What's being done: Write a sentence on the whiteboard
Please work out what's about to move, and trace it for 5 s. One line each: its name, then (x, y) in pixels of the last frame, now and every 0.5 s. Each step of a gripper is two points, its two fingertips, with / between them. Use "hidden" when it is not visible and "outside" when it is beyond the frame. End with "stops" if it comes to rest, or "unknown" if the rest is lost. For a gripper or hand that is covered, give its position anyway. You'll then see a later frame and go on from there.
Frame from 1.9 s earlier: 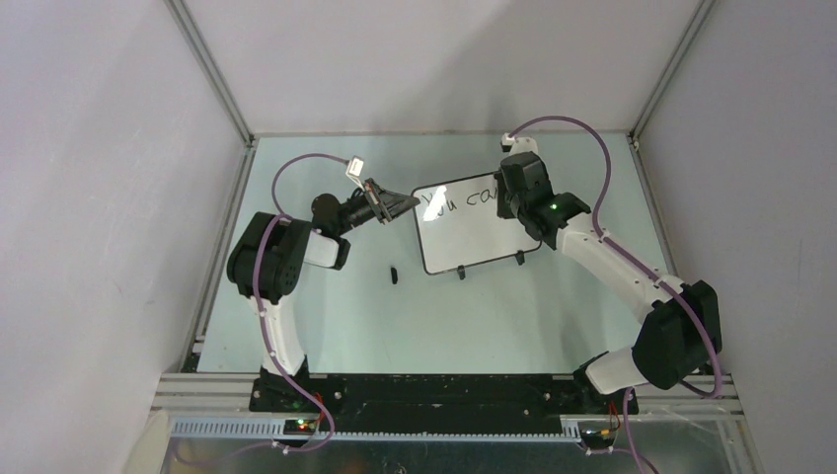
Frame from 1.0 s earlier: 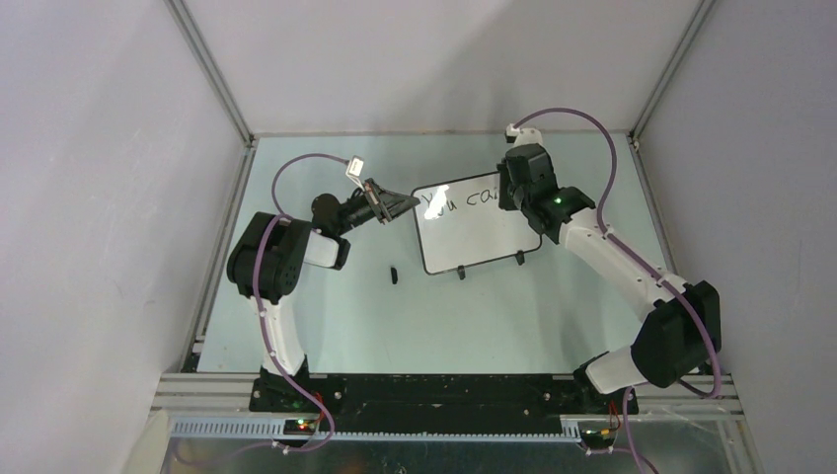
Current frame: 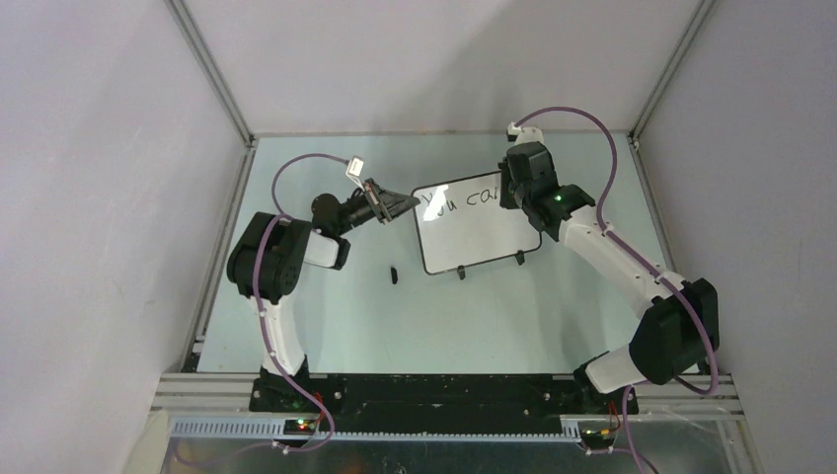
white marker pen: (501, 185) (502, 185) (502, 187) (501, 191) (486, 204) (482, 220) (490, 228) (489, 229) (487, 233) (502, 227) (523, 217)
robot's left gripper: (419, 199)/(419, 199) (419, 199)/(419, 199) (419, 199)/(419, 199) (419, 199)/(419, 199) (418, 198)/(420, 199) (406, 198)/(419, 202) (374, 218)/(399, 218) (347, 238)/(376, 232) (367, 218)/(394, 214) (396, 205)/(413, 210) (406, 218)/(418, 226)
robot's right gripper: (507, 190)/(508, 190) (509, 189)/(511, 189) (510, 194)/(511, 193) (510, 197)/(512, 197) (488, 210)/(489, 209) (486, 227)/(488, 226) (492, 231)/(494, 231) (491, 231)/(493, 231) (488, 234)/(490, 234) (509, 222)/(511, 222) (527, 217)/(529, 217)

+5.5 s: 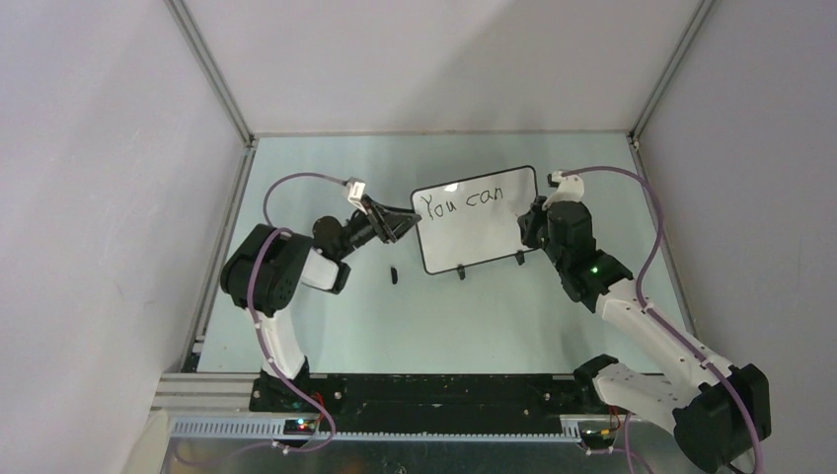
white marker pen: (522, 216) (524, 210) (522, 207) (525, 201) (525, 199) (523, 200) (524, 198) (521, 199) (506, 207) (492, 214) (475, 223)
robot's right gripper: (523, 218)/(525, 218) (526, 210)/(528, 210) (525, 210)/(526, 210) (526, 200)/(528, 200) (527, 201)/(528, 201) (526, 200)/(528, 201) (527, 198)/(528, 198) (526, 198)/(527, 198) (526, 202)/(528, 202) (528, 197)/(529, 197) (474, 228)/(476, 228)

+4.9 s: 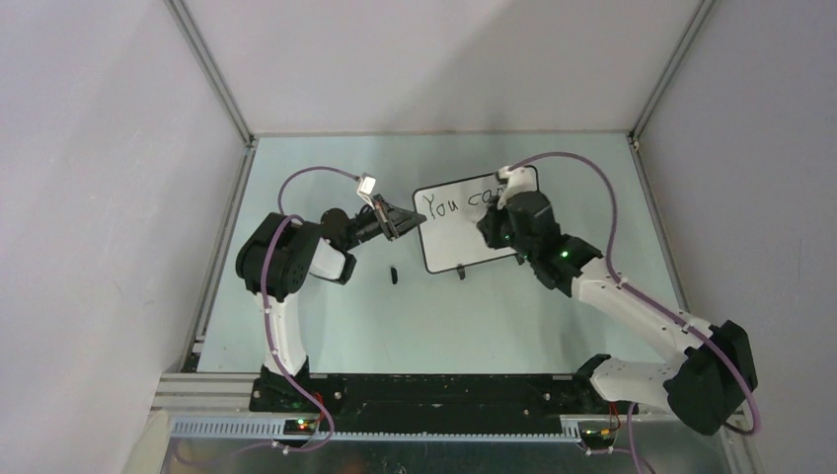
white marker pen: (479, 221) (448, 238) stops
robot's right gripper: (481, 223)/(483, 222) (446, 247)/(448, 246) (446, 246)/(447, 245) (449, 241)/(450, 240) (449, 243)/(451, 242) (449, 245)/(451, 245) (451, 247)/(452, 247) (453, 250)/(454, 249) stops

